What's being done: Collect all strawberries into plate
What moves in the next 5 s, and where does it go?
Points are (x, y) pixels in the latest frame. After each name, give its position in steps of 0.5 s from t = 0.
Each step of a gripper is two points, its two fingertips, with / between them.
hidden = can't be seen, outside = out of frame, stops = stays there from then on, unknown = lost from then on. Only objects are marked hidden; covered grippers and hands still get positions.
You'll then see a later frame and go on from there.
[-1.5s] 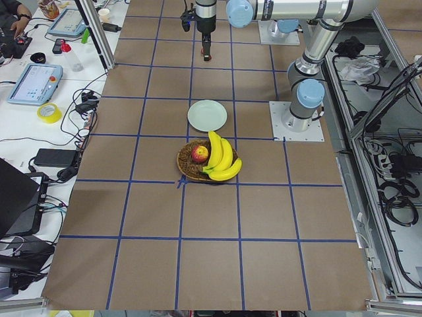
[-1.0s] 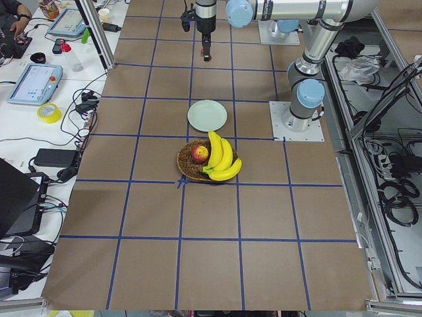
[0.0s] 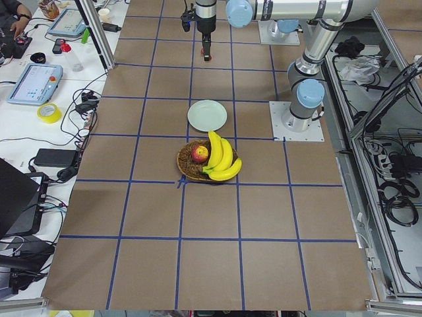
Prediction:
robot's right gripper: outside outside outside outside (195, 21)/(199, 12) (203, 46)/(207, 38) (207, 59)/(212, 50) (204, 62)/(211, 54) (207, 62)/(211, 57) (207, 62)/(209, 59) (208, 74)/(210, 72)

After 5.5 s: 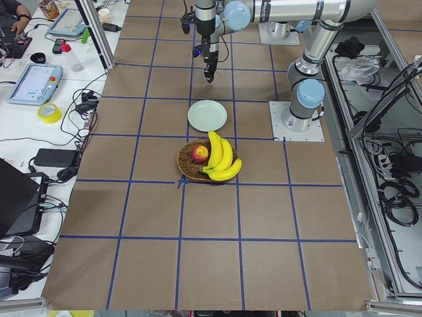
red strawberry: hidden hidden hidden (204, 52) hidden hidden hidden hidden hidden (212, 71) (214, 75)
robot's right gripper: (210, 83)/(212, 81) (208, 81)/(213, 76) (199, 58)/(204, 51) (200, 45)/(206, 37) (197, 47)/(206, 42) (199, 53)/(208, 48) (202, 55)/(206, 52) (204, 56)/(207, 54) (211, 68)/(214, 66) (211, 76)/(213, 73) (211, 78)/(213, 74)

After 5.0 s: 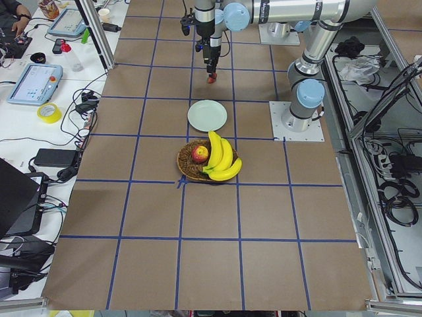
red strawberry: (214, 75) (220, 77) (226, 79) stops
robot's right gripper: (211, 78)/(213, 74) (207, 72)/(212, 64) (203, 47)/(209, 39) (204, 29)/(207, 19) (210, 23)/(208, 15) (214, 25)/(210, 19) (213, 29)/(209, 24) (212, 30)/(210, 27) (210, 29)/(209, 27) (200, 30)/(199, 28) (202, 57)/(203, 54)

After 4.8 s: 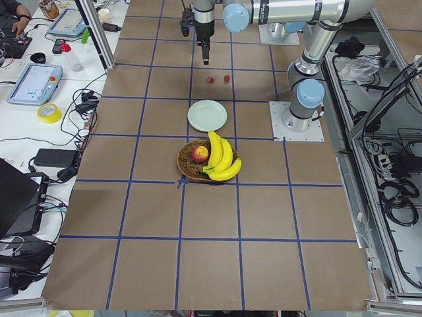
red strawberry: hidden (206, 65) (206, 68) (207, 71) (208, 74) (208, 74) (208, 74) (208, 74) (208, 74) hidden hidden
robot's left gripper: (206, 65)/(206, 52) (206, 65)/(206, 52) (206, 64)/(206, 52) (207, 65)/(206, 52) (207, 66)/(207, 53) (207, 71)/(206, 58) (206, 77)/(206, 64) (206, 79)/(207, 66) (207, 83)/(208, 70) (209, 86)/(210, 73) (211, 86)/(212, 78)
robot's right gripper: (200, 47)/(201, 44) (206, 68)/(208, 66) (208, 76)/(209, 73) (207, 75)/(211, 69) (201, 47)/(205, 40) outside outside outside outside stops

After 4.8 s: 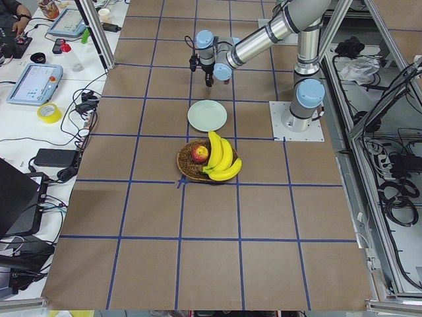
red strawberry: (210, 80) (204, 82) (198, 84) (194, 91) (196, 108) (197, 112) (198, 115) (199, 118) stops
robot's left gripper: (210, 87)/(211, 75) (211, 85)/(212, 80) (204, 83)/(204, 79) (194, 95)/(194, 91) (199, 112)/(199, 108) (203, 118)/(203, 113) (201, 119)/(201, 108) (194, 100)/(193, 87) (197, 80)/(196, 67) (203, 74)/(202, 62) (206, 76)/(205, 64)

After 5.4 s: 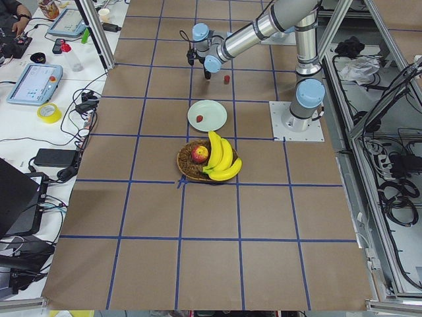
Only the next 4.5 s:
red strawberry: (208, 74) (203, 72) (198, 72) (194, 92) (203, 102) (212, 110) (216, 112) stops
robot's left gripper: (209, 79)/(208, 67) (208, 75)/(207, 71) (198, 75)/(197, 71) (195, 97)/(194, 93) (203, 114)/(203, 110) (204, 113)/(203, 104) (204, 97)/(202, 84) (213, 80)/(210, 68) (223, 81)/(220, 70) (226, 83)/(224, 73)

